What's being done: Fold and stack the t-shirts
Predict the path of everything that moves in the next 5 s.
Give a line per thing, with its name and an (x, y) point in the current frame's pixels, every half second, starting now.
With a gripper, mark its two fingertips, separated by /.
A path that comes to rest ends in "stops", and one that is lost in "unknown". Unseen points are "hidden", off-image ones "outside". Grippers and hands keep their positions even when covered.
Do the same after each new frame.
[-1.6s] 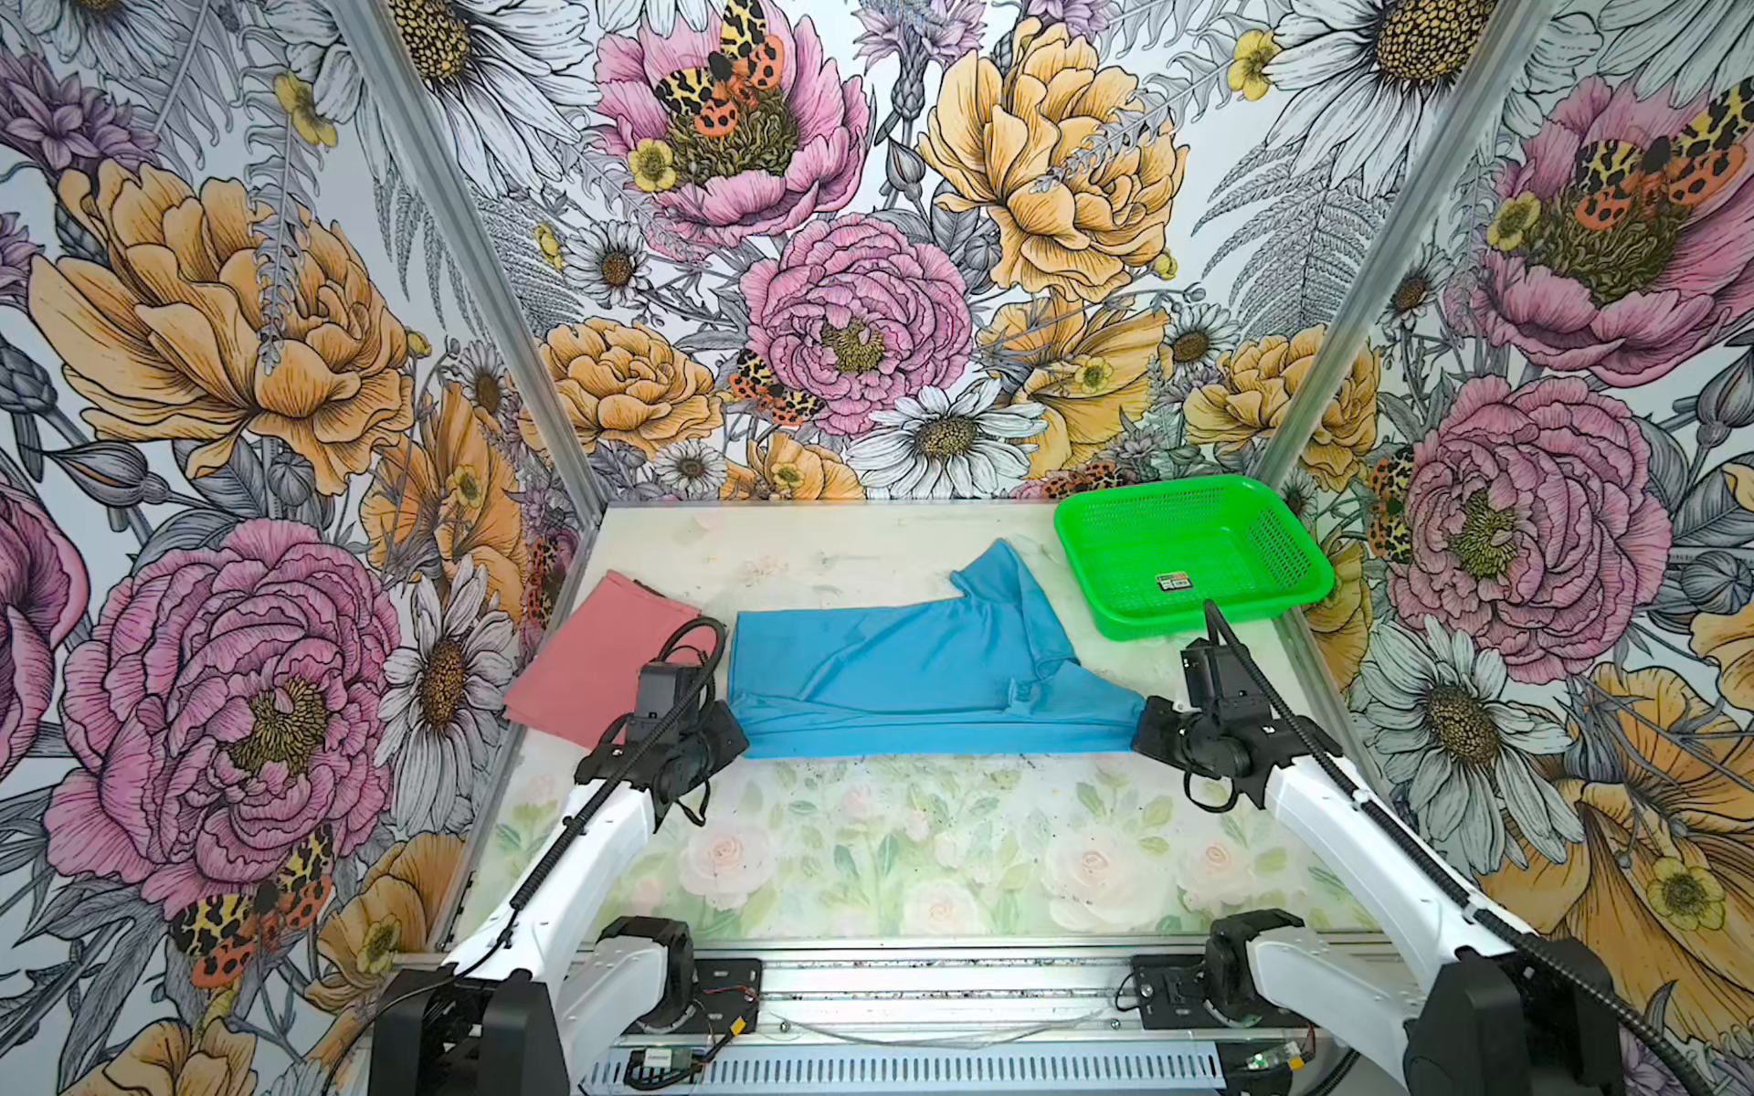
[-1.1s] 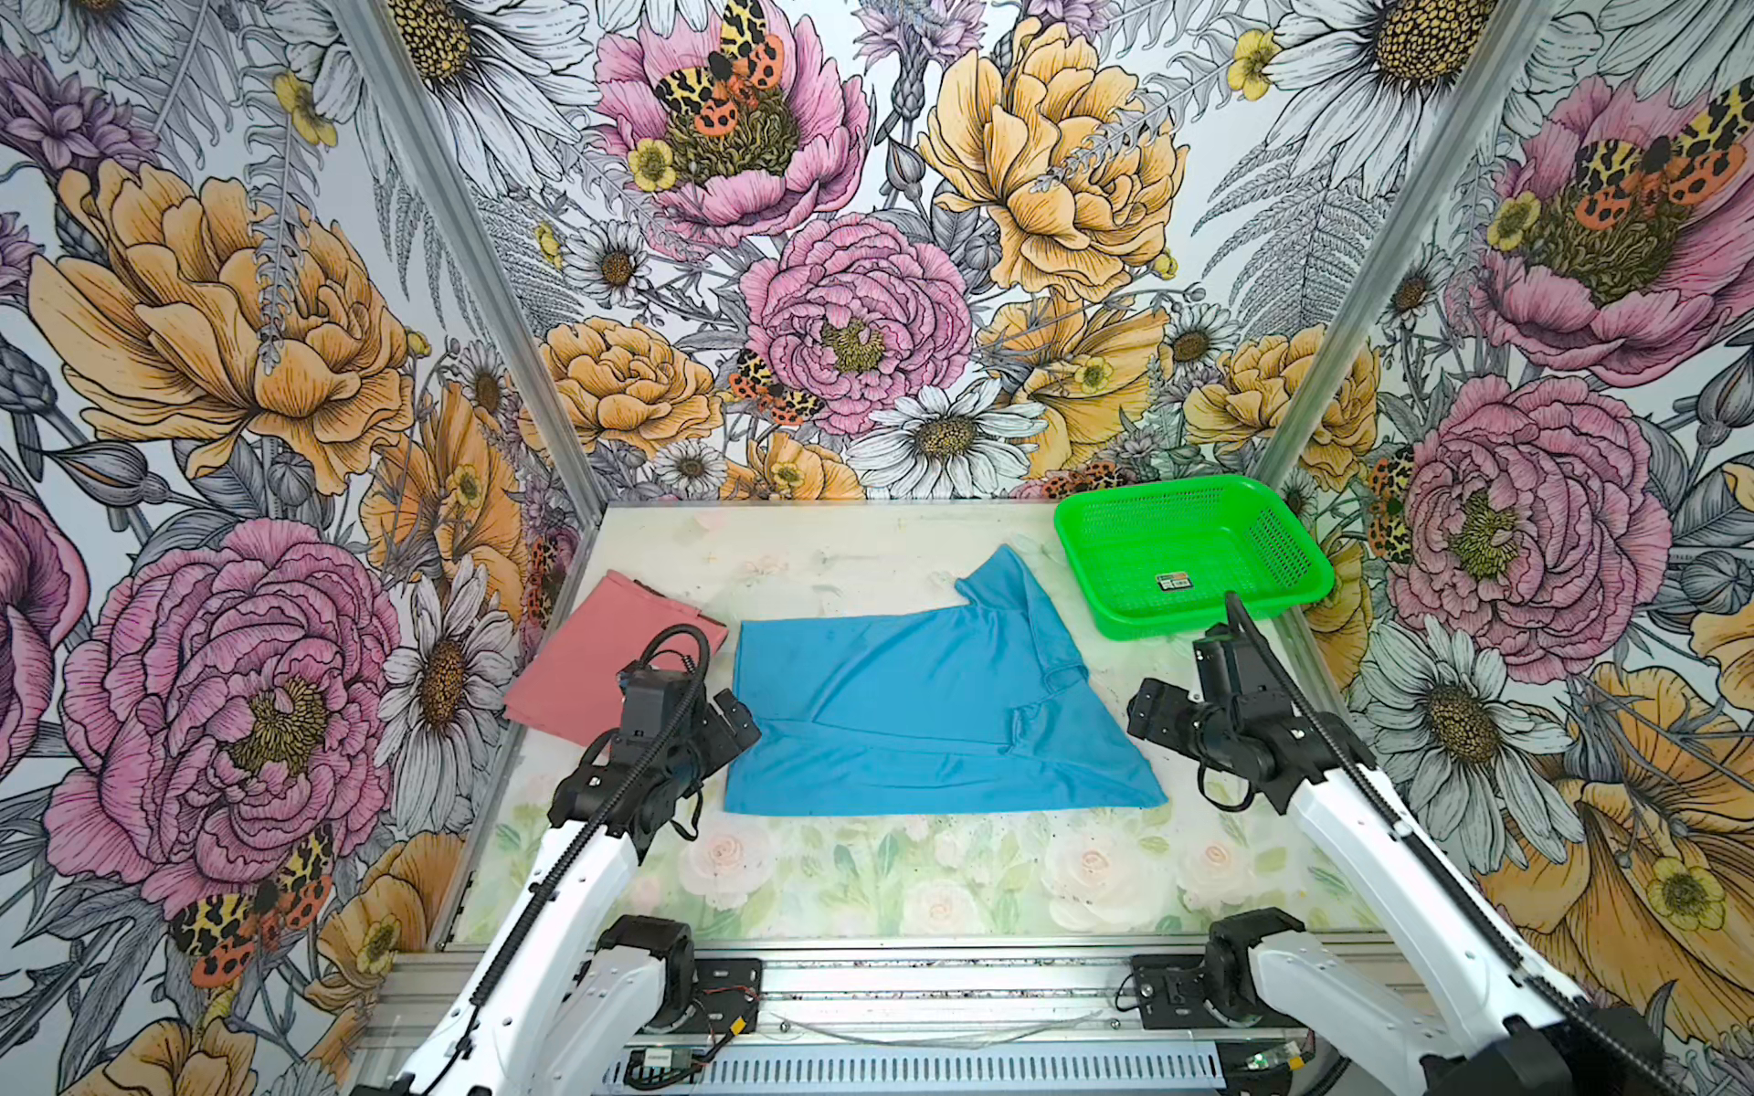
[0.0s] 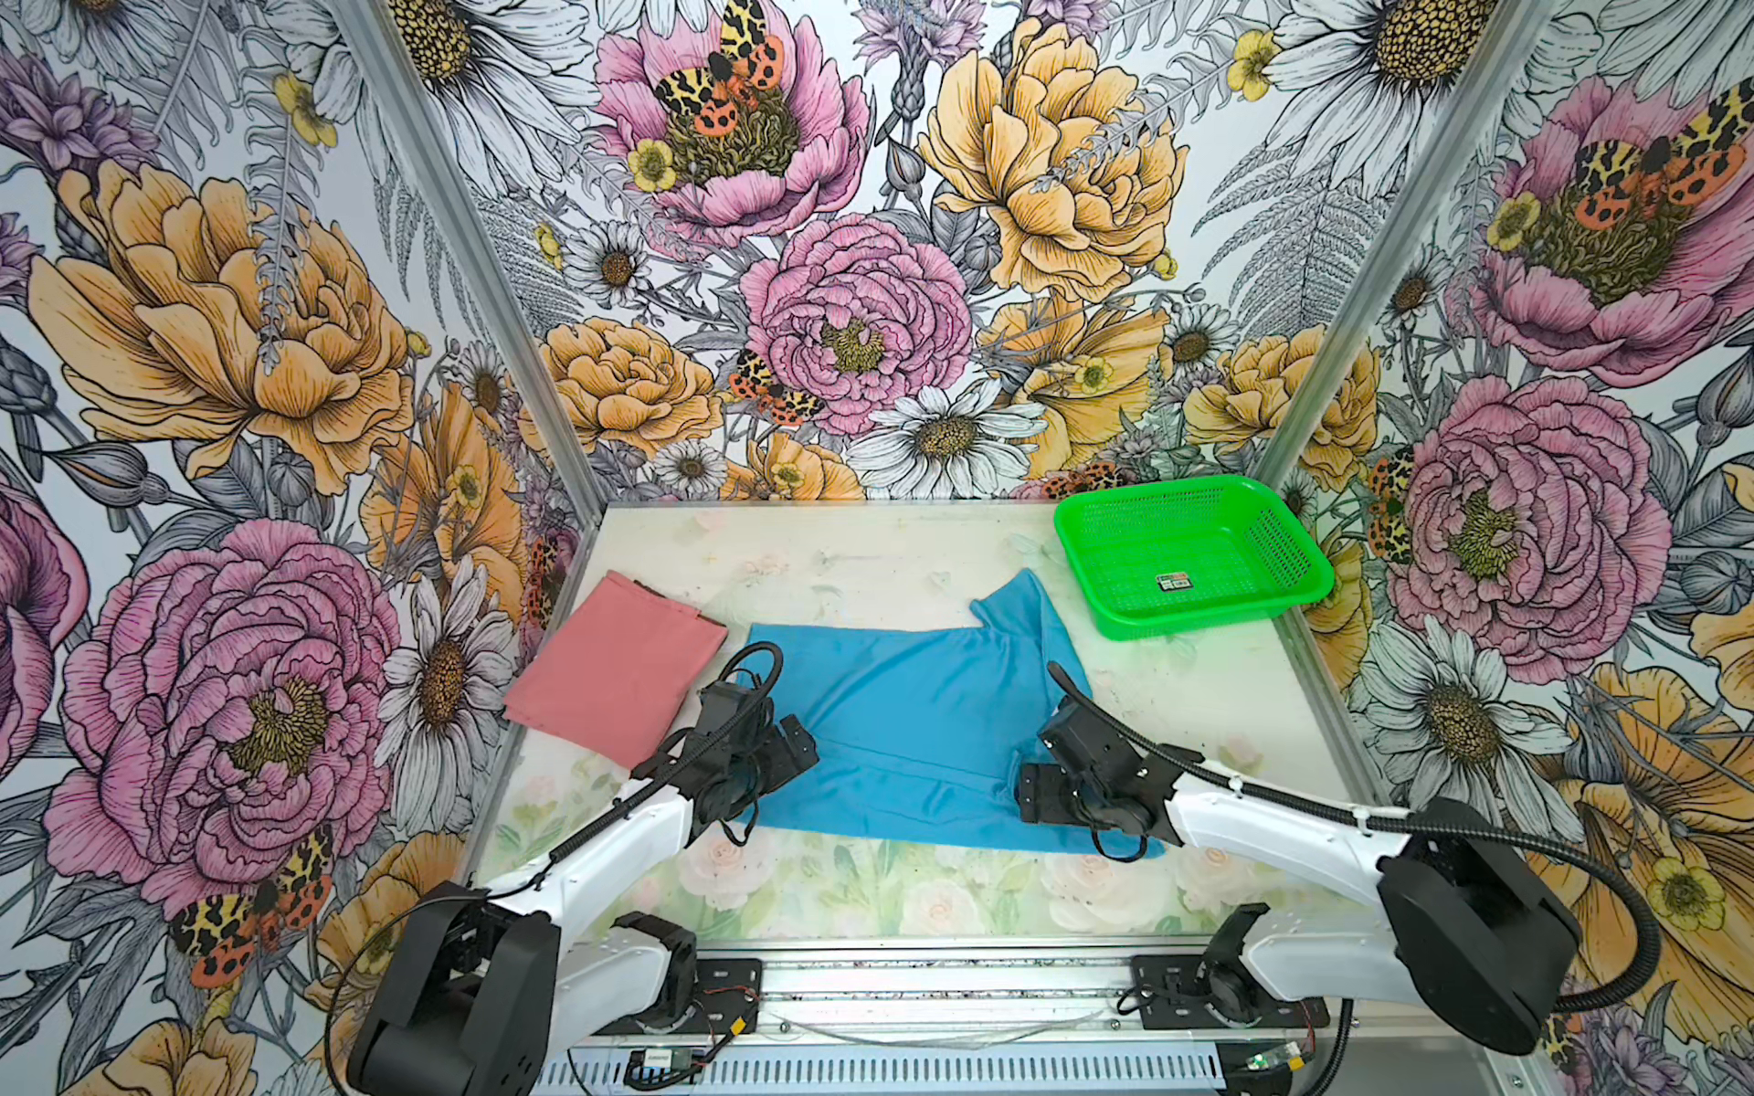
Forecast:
robot's left gripper: (756, 780)/(812, 743) (754, 757)/(811, 720) (741, 751)/(796, 712) (743, 753)/(798, 715) (777, 759)/(833, 727) (822, 755)/(878, 729) (841, 754)/(895, 729) (841, 751)/(896, 725) (838, 750)/(893, 724) (826, 747)/(880, 719) (825, 747)/(879, 718)
robot's right gripper: (1018, 797)/(1078, 800) (1049, 696)/(1111, 707) (1052, 663)/(1090, 664) (1068, 675)/(1108, 672) (1107, 675)/(1150, 670) (1047, 715)/(1095, 707) (1023, 723)/(1073, 722) (1064, 727)/(1115, 725) (1102, 730)/(1154, 723) (1141, 732)/(1194, 719) (1161, 733)/(1217, 719)

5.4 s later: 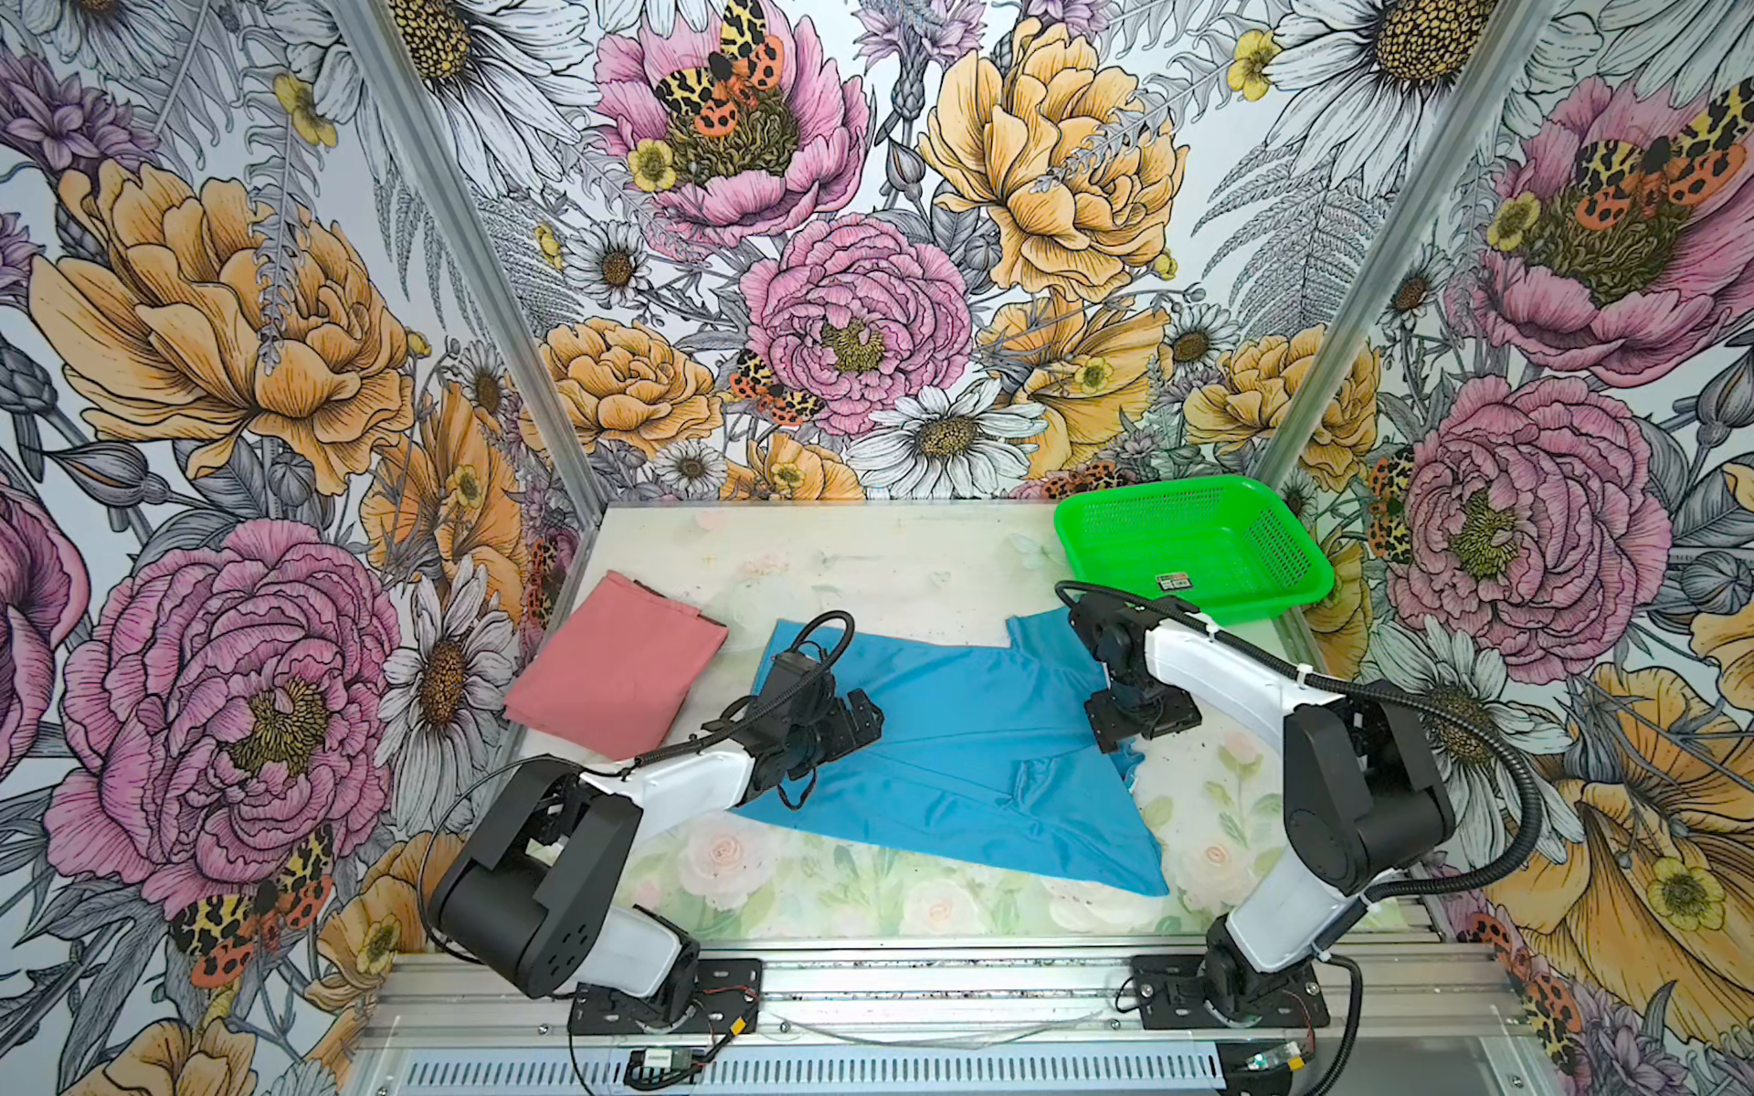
blue t-shirt: (956, 748) (954, 745) (947, 745) (943, 747) (939, 748) (937, 748) (937, 750) (936, 754) (930, 761) stops
robot's left gripper: (825, 746)/(879, 717) (811, 740)/(865, 711) (805, 739)/(859, 710) (795, 729)/(844, 697) (788, 727)/(834, 692) (785, 742)/(834, 707) (774, 758)/(827, 723) (783, 734)/(837, 703) (735, 793)/(791, 751) (721, 772)/(774, 727) (704, 760)/(756, 713)
robot's right gripper: (1118, 745)/(1176, 727) (1167, 748)/(1227, 723) (1116, 751)/(1175, 726) (1137, 797)/(1194, 763) (1144, 812)/(1195, 770) (1125, 709)/(1187, 683) (1061, 675)/(1105, 673) (1020, 672)/(1072, 670) (1023, 619)/(1063, 619) (1007, 607)/(1034, 605) (999, 616)/(1014, 613)

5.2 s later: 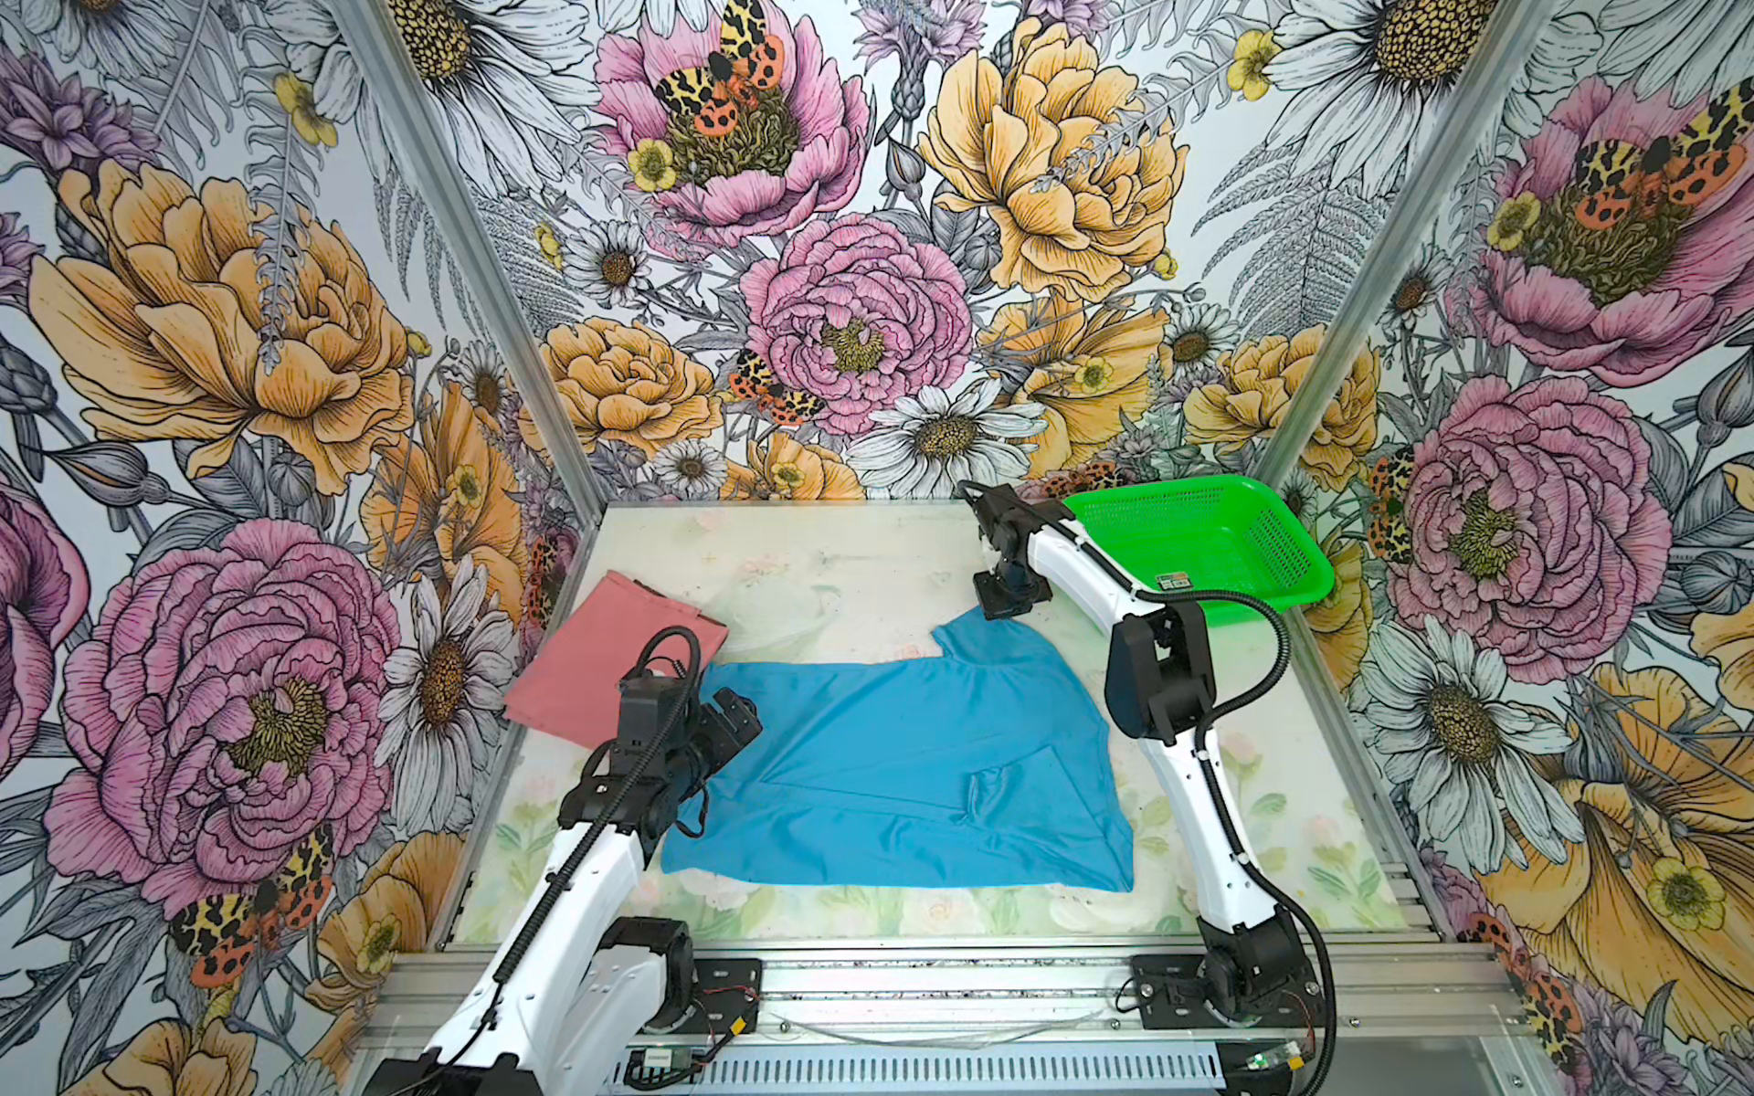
robot's left gripper: (699, 753)/(751, 706) (696, 709)/(746, 671) (714, 661)/(752, 637) (749, 636)/(769, 626) (757, 632)/(758, 631) (736, 608)/(738, 607) (728, 636)/(730, 636) (720, 674)/(722, 673) (715, 721)/(716, 720) (700, 745)/(714, 733) (696, 709)/(754, 670)
robot's right gripper: (1006, 612)/(1008, 612) (1031, 589)/(1032, 589) (1081, 624)/(1083, 624) (1082, 610)/(1084, 609) (1081, 607)/(1083, 607) (1119, 616)/(1121, 615) (1104, 697)/(1106, 696) (1106, 761)/(1108, 761) (1118, 805)/(1120, 805) (1112, 838)/(1117, 839) (1062, 807)/(1131, 811)

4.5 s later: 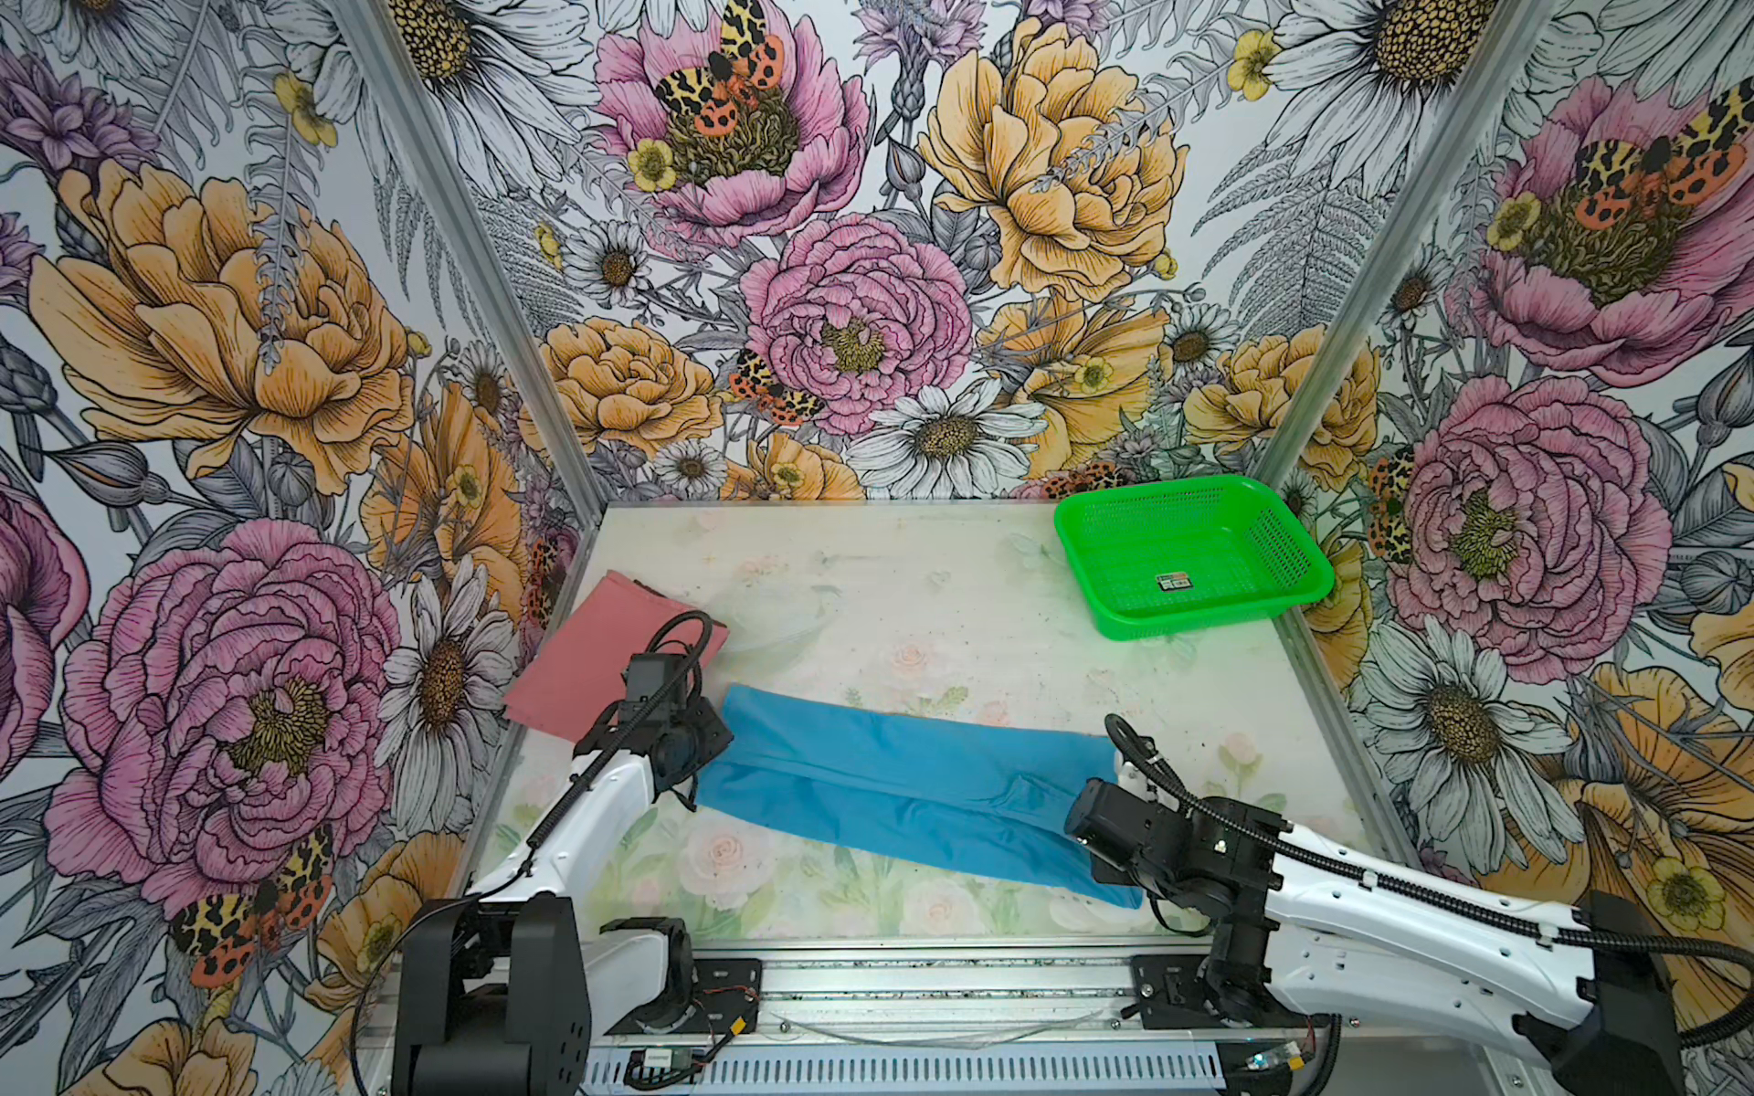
blue t-shirt: (921, 792) (921, 794) (909, 778) (878, 735) (881, 729) (913, 731) (918, 729) (918, 729) (915, 732) (913, 677) (915, 669)
robot's left gripper: (700, 745)/(714, 733) (696, 709)/(754, 670) (763, 681)/(820, 654) (748, 722)/(807, 693) (802, 817)/(866, 795) (918, 828)/(984, 817) (893, 754)/(953, 736) (870, 669)/(931, 657) (869, 649)/(928, 642) (890, 595)/(945, 583) (825, 629)/(883, 610)
robot's right gripper: (1112, 838)/(1117, 839) (1062, 807)/(1131, 811) (1003, 826)/(1075, 832) (979, 736)/(1046, 746) (896, 648)/(955, 642) (878, 642)/(930, 621) (944, 527)/(1003, 513) (971, 703)/(1037, 682) (899, 821)/(965, 783) (960, 823)/(1033, 803) (963, 817)/(1024, 801)

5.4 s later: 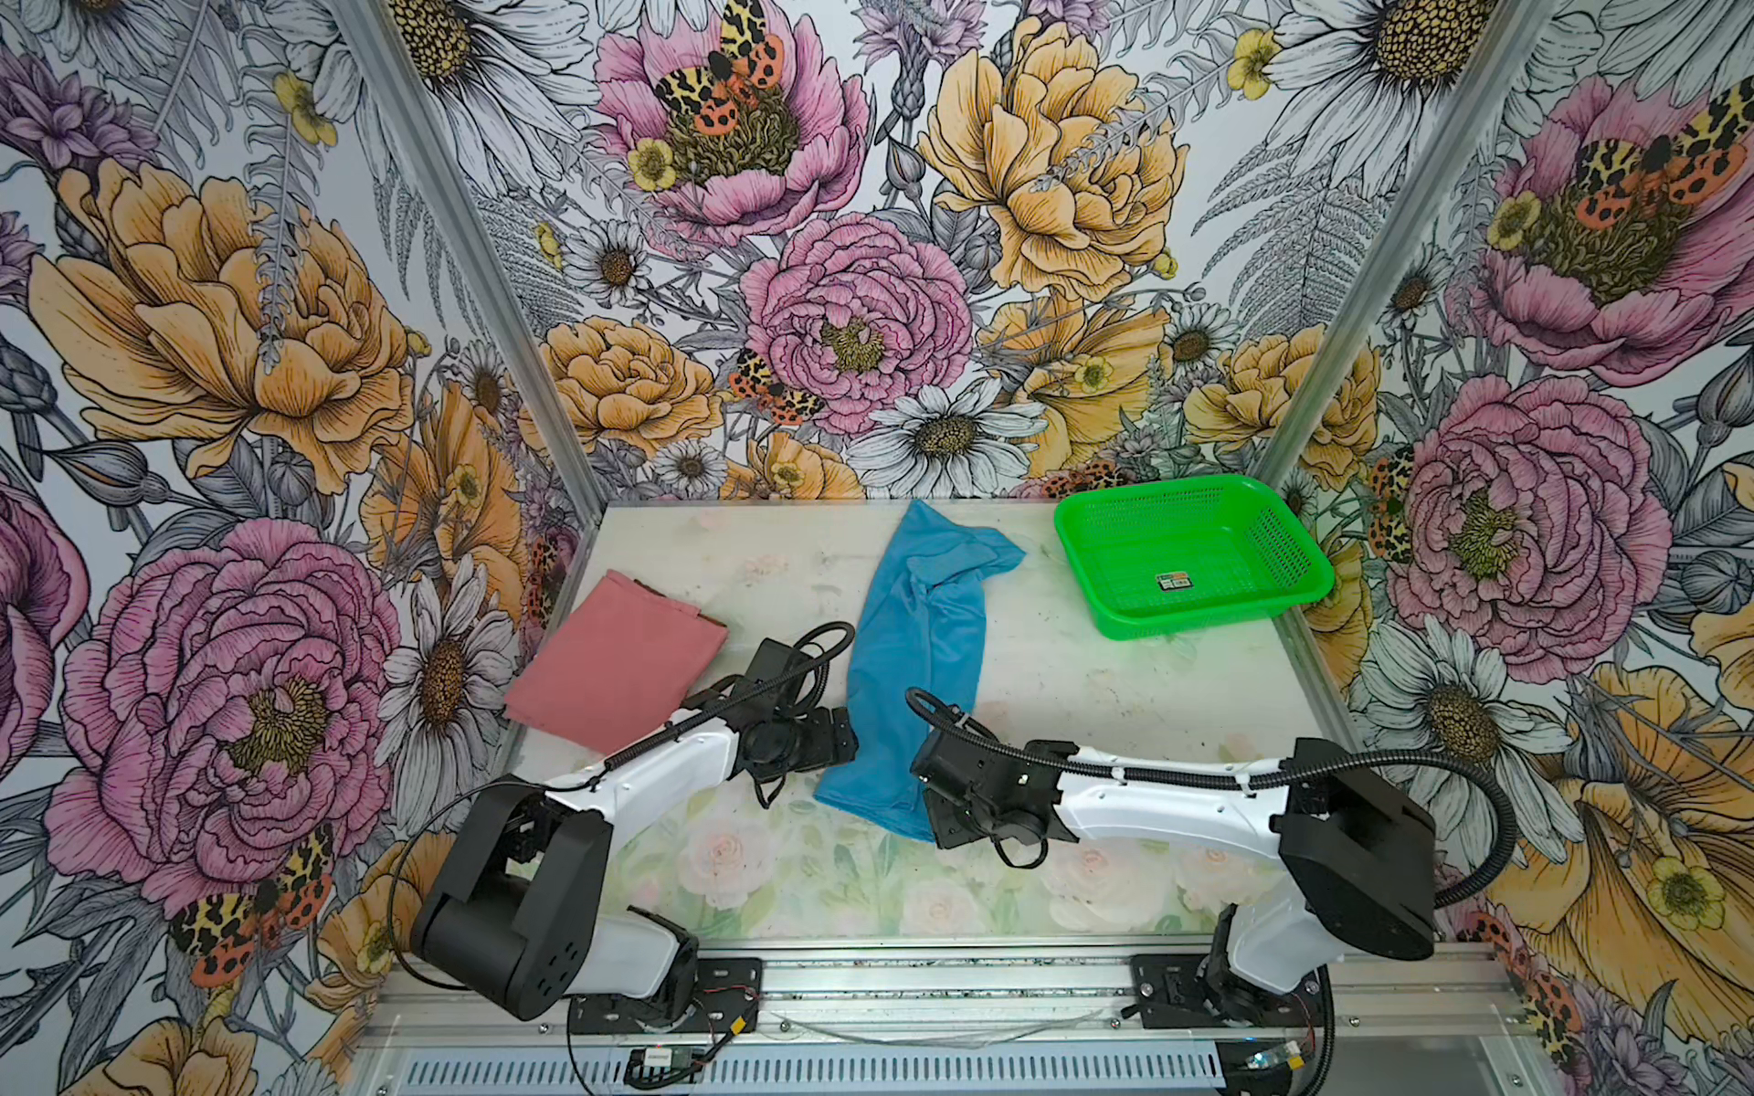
blue t-shirt: (915, 669) (915, 669) (926, 682) (940, 733) (940, 728) (940, 723) (941, 697) (943, 671) (941, 659) stops
robot's left gripper: (798, 760)/(856, 745) (820, 782)/(846, 777) (843, 826)/(845, 826) (844, 904)/(896, 902) (850, 906)/(881, 904) (859, 902)/(860, 902) (890, 790)/(891, 790) (890, 682)/(891, 682) (884, 655)/(885, 655) (858, 639)/(910, 625) (844, 713)/(889, 699)
robot's right gripper: (931, 817)/(970, 805) (917, 829)/(952, 819) (950, 852)/(954, 851) (1013, 923)/(1052, 913) (999, 924)/(1033, 913) (1005, 921)/(1008, 921) (1017, 818)/(1019, 818) (1012, 713)/(1014, 714) (996, 670)/(998, 671) (979, 634)/(1014, 643) (945, 691)/(988, 694)

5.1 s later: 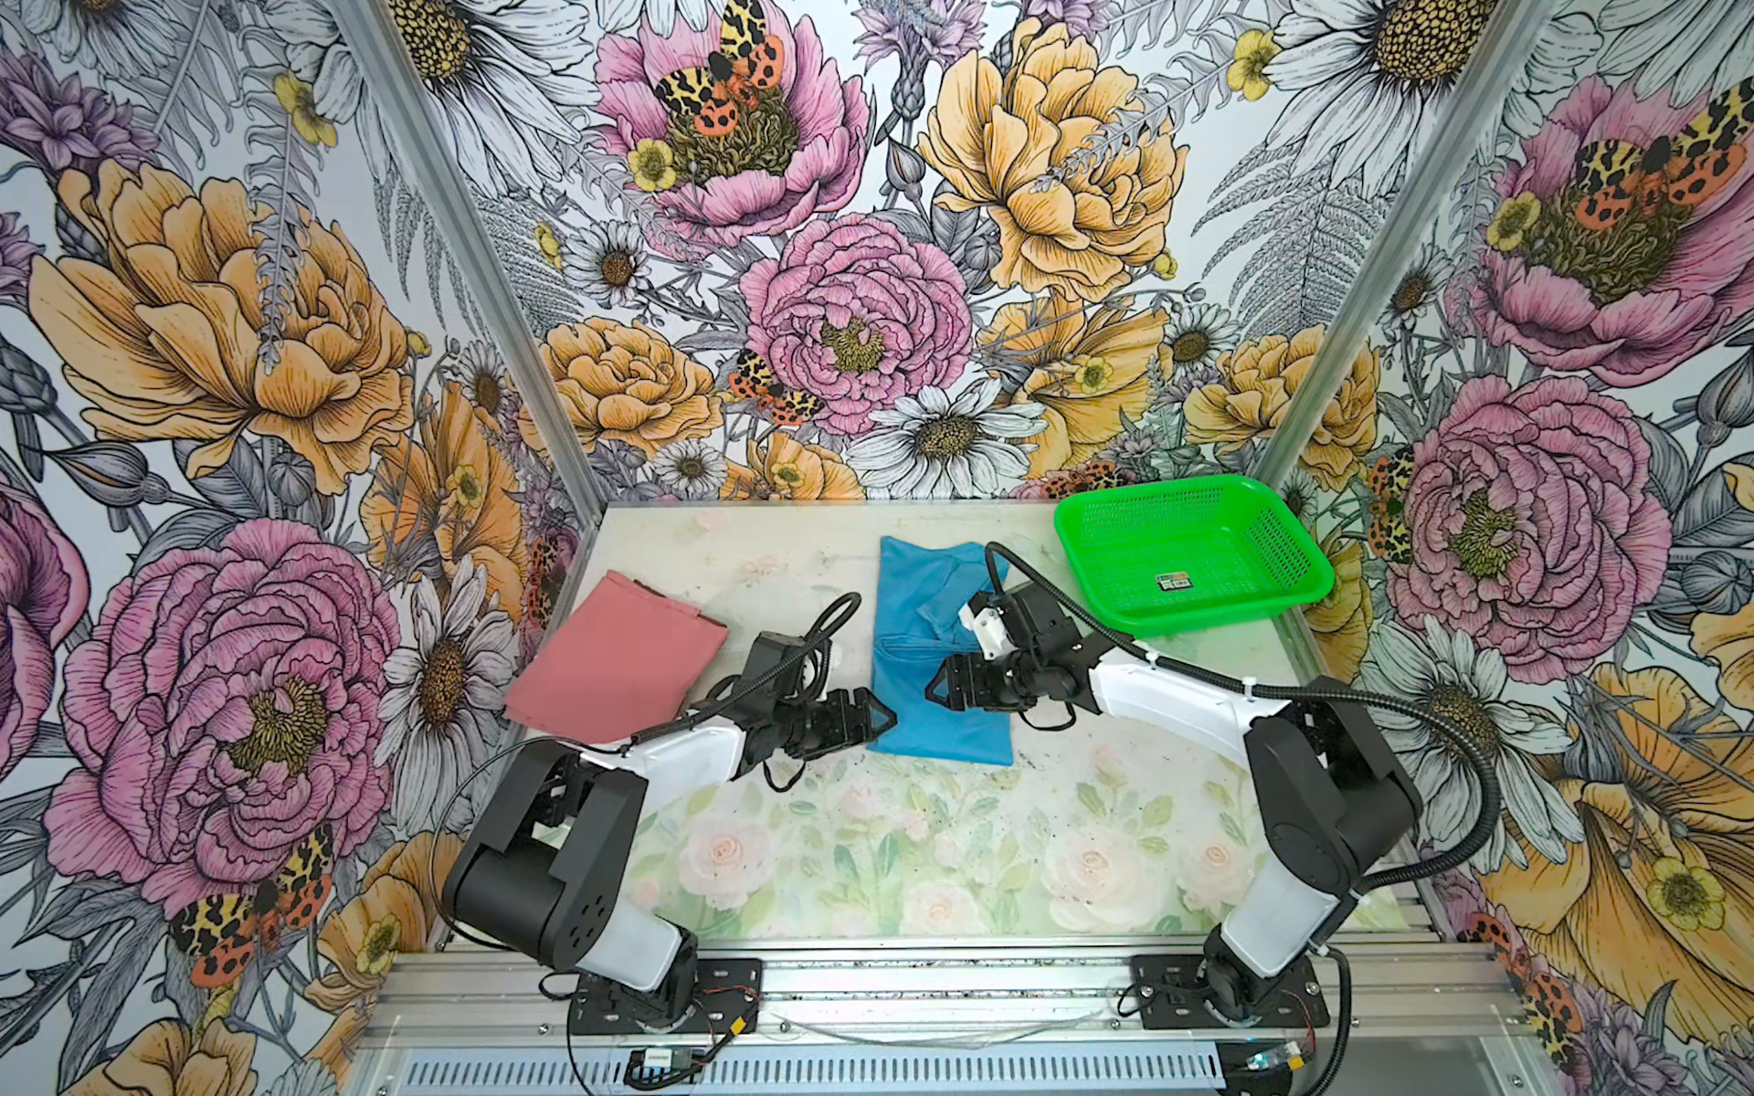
blue t-shirt: (940, 649) (940, 649) (940, 646) (940, 645) (940, 644) (939, 650) (940, 691) (953, 752) (961, 770) stops
robot's left gripper: (856, 734)/(897, 720) (884, 739)/(920, 730) (864, 764)/(895, 755) (854, 745)/(897, 737) (871, 747)/(895, 744) (880, 747)/(881, 747) (875, 796)/(877, 796) (875, 839)/(877, 839) (897, 743)/(899, 743) (902, 707)/(904, 707) (916, 692)/(918, 692)
robot's right gripper: (929, 692)/(970, 694) (895, 666)/(933, 673) (896, 641)/(931, 656) (949, 652)/(988, 666) (991, 740)/(1027, 750) (998, 756)/(1002, 757) (997, 816)/(998, 816) (1012, 882)/(1014, 881) (1038, 779)/(1040, 780) (1037, 747)/(1039, 747) (1045, 734)/(1047, 734)

